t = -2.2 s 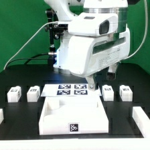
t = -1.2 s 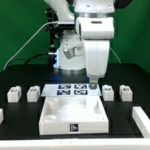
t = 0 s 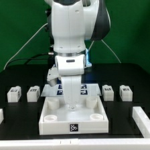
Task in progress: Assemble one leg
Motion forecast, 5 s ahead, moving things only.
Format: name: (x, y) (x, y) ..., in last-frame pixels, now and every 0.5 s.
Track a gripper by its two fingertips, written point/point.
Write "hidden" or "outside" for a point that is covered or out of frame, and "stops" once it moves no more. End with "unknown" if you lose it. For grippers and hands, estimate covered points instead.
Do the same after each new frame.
white square tabletop: (74, 115) (74, 116) (74, 116) (81, 119) (98, 125) (105, 127) (109, 126) stops
gripper: (72, 109)/(71, 99) (72, 105)/(72, 102) (72, 104)/(72, 103) (75, 105)/(75, 104) (93, 113)/(93, 112) (99, 114)/(99, 113) (102, 114)/(101, 113) (102, 118)/(99, 110) (103, 120)/(99, 108) (101, 110)/(99, 100) (111, 100)/(118, 92)

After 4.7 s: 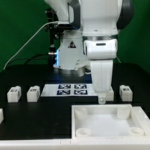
white table leg with tags: (126, 93) (126, 93) (126, 93) (126, 93) (126, 93) (126, 93) (126, 93) (128, 93) (129, 93) (126, 85) (123, 71)
gripper: (102, 103)/(101, 94) (120, 97)/(133, 90) (125, 94)/(146, 90) (123, 91)/(145, 89) (120, 89)/(141, 88) (120, 90)/(140, 89) (119, 92)/(139, 91) (122, 91)/(136, 91) (125, 91)/(133, 91) (122, 85)/(131, 84) (115, 64)/(126, 63)

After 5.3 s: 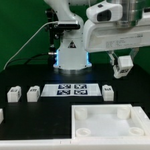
white table leg with tags: (123, 67) (126, 70) (127, 79) (128, 90) (133, 98) (139, 106) (140, 110) (138, 113) (137, 116) stops
gripper: (117, 64)/(127, 63) (115, 69)/(127, 68) (118, 75)/(130, 73) (119, 85)/(131, 84) (124, 104)/(138, 102) (132, 107)/(144, 105) (133, 106)/(145, 104) (128, 110)/(141, 108) (128, 113)/(141, 111) (123, 114)/(145, 110) (120, 115)/(148, 110)

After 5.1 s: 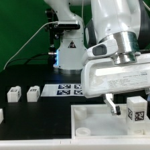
gripper: (120, 115)/(148, 110) (120, 102)/(148, 98) (118, 103)/(146, 96) (127, 109)/outside (130, 114)/outside (133, 114)/(146, 111) (131, 113)/(145, 113) (130, 113)/(144, 116) (137, 113)/(146, 119) (141, 113)/(147, 122) (133, 106)/outside

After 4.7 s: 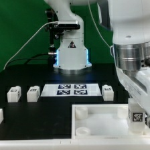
gripper: (139, 111)/(149, 124) (131, 109)/outside (121, 114)/outside (127, 114)/(146, 113) (129, 113)/(143, 116) (133, 112)/(137, 118) (131, 109)/(141, 120) (128, 110)/outside (124, 114)/outside (129, 113)/(144, 115) (131, 111)/(138, 117)

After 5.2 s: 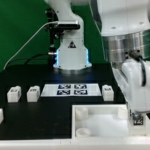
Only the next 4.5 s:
gripper: (132, 111)/(136, 117) (130, 111)/(147, 121) (126, 113)/outside (126, 115)/outside (133, 115)/(148, 117) (136, 114)/(145, 120) (138, 114)/(145, 120) (124, 115)/outside (120, 118)/outside (128, 117)/(144, 115)

